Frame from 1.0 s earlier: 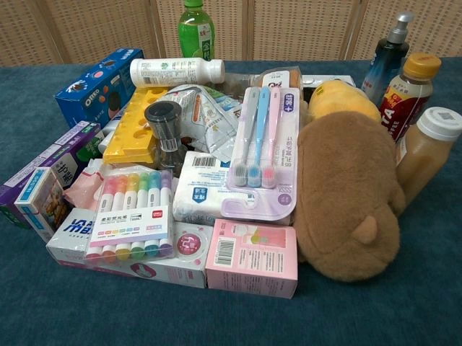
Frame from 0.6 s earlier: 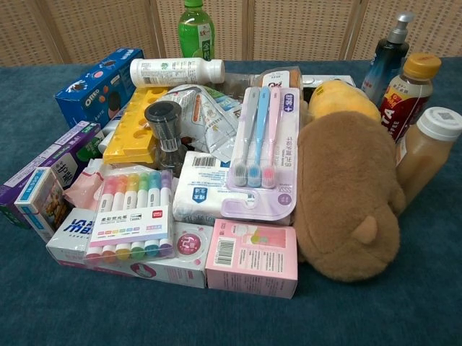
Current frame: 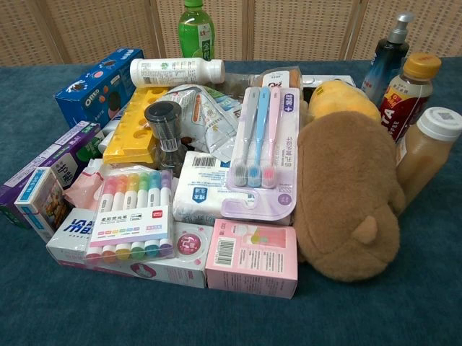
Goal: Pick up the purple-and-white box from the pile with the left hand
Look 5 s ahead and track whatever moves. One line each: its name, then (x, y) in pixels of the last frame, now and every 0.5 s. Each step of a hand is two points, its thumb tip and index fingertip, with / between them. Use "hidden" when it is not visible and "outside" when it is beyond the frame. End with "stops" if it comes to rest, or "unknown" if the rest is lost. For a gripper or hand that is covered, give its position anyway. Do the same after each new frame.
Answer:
purple-and-white toothpaste box: (52, 173) (53, 172) (52, 169) (40, 166) (39, 169) (39, 169) (39, 169) (38, 169) (13, 112) hidden hidden
left robot hand: outside (9, 215)/(32, 179) (12, 209)/(35, 180) outside outside outside (0, 189)/(22, 124) (30, 188)/(55, 146) (16, 128)/(19, 79) outside outside

